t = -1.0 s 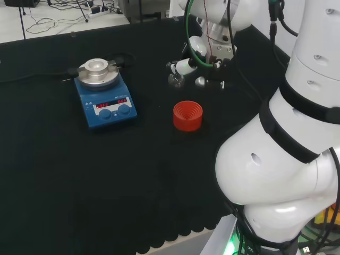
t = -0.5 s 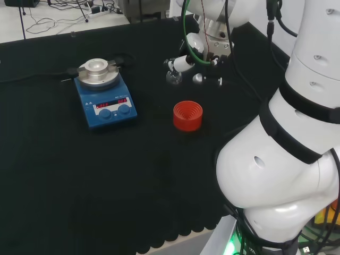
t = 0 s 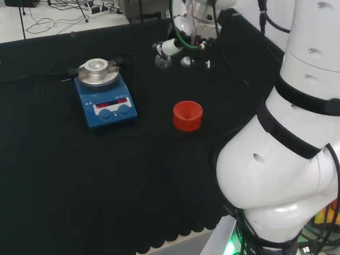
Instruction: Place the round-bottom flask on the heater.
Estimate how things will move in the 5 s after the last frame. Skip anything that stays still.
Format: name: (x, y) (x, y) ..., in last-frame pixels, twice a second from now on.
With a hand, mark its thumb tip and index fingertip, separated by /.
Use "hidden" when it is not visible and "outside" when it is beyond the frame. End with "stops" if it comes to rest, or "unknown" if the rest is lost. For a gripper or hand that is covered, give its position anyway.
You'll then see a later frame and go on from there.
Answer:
clear glass round-bottom flask: (161, 57) (142, 52) (125, 46) (111, 47) (103, 48) (98, 50) (95, 54) (95, 57) (95, 58) stops
five-fingered robot hand: (158, 52)/(161, 46) (139, 46)/(143, 40) (121, 40)/(125, 35) (108, 41)/(111, 35) (100, 42)/(103, 37) (96, 45)/(99, 39) (93, 49)/(96, 43) (93, 52)/(96, 46) (92, 53)/(95, 47) (94, 55)/(96, 48) (95, 54)/(98, 47)

